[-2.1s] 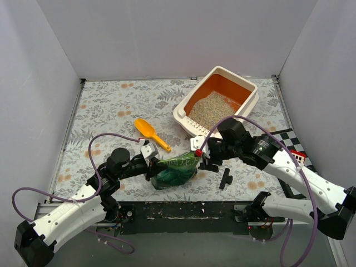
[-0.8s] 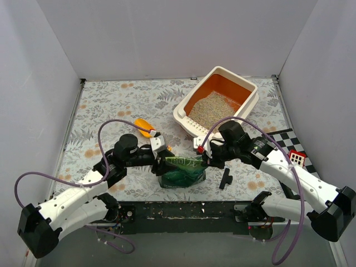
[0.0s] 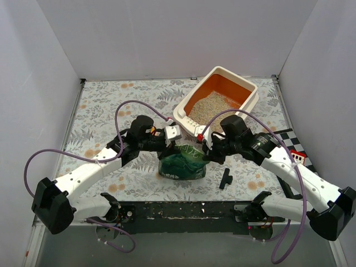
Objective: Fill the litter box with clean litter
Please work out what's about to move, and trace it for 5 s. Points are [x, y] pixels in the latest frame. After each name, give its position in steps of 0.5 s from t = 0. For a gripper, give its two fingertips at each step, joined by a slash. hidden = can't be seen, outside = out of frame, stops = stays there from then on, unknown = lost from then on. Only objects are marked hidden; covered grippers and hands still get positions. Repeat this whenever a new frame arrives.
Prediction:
black bag clip: [226, 179] [226, 179] [226, 179] [226, 179] [226, 179] [226, 178] [225, 174] [232, 155] [230, 138] [213, 125] [198, 114]
robot's left gripper: [180, 151]/[181, 152] [175, 157]/[175, 159] [175, 157]/[176, 158] [174, 157]/[175, 158] [175, 157]/[175, 158] [175, 157]/[175, 158] [175, 156]/[175, 158] [174, 152]/[177, 158] [177, 126]/[183, 134] [185, 104]/[190, 104] [188, 102]/[190, 101]
robot's right gripper: [202, 159]/[202, 159] [198, 158]/[200, 153] [217, 158]/[227, 155] [227, 180]/[235, 183] [227, 179]/[234, 182] [230, 177]/[236, 180] [228, 174]/[228, 174] [236, 157]/[236, 157] [233, 133]/[233, 133] [215, 114]/[215, 114] [201, 109]/[201, 109]

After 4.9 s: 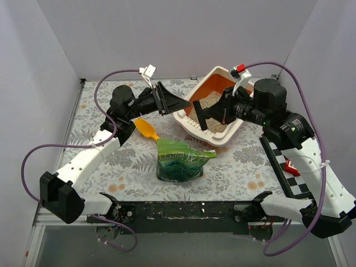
black bag clip: [201, 115] [194, 111] [191, 111] [189, 113] [188, 115] [187, 117] [193, 117] [202, 124] [204, 128] [201, 135] [194, 143]
robot's left gripper: [188, 104]/[190, 102] [188, 104]/[190, 102] [188, 104]/[188, 103] [187, 105]/[187, 105] [185, 110]/[185, 110] [185, 111]/[185, 111] [181, 119]/[182, 123] [174, 135]/[177, 144] [173, 148]/[176, 155] [174, 156]/[175, 159] [174, 155]/[174, 156]
robot's right gripper: [205, 110]/[205, 110] [198, 106]/[198, 106] [196, 106]/[196, 106] [194, 112]/[202, 107] [196, 118]/[204, 111] [191, 118]/[195, 113] [199, 113]/[199, 113] [209, 122]/[209, 122] [210, 126]/[210, 126] [206, 132]/[206, 132] [198, 140]/[198, 140]

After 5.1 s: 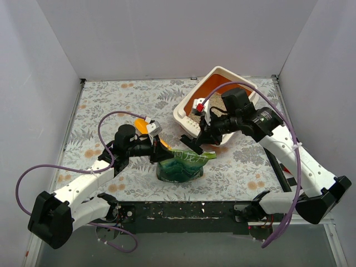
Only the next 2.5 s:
black bag clip: [192, 144] [192, 149] [192, 155] [191, 161] stops
robot's right gripper: [196, 141]/[196, 141] [194, 145]/[194, 145] [196, 153]/[196, 153] [194, 159]/[194, 159] [194, 164]/[196, 156] [194, 149]/[203, 133]

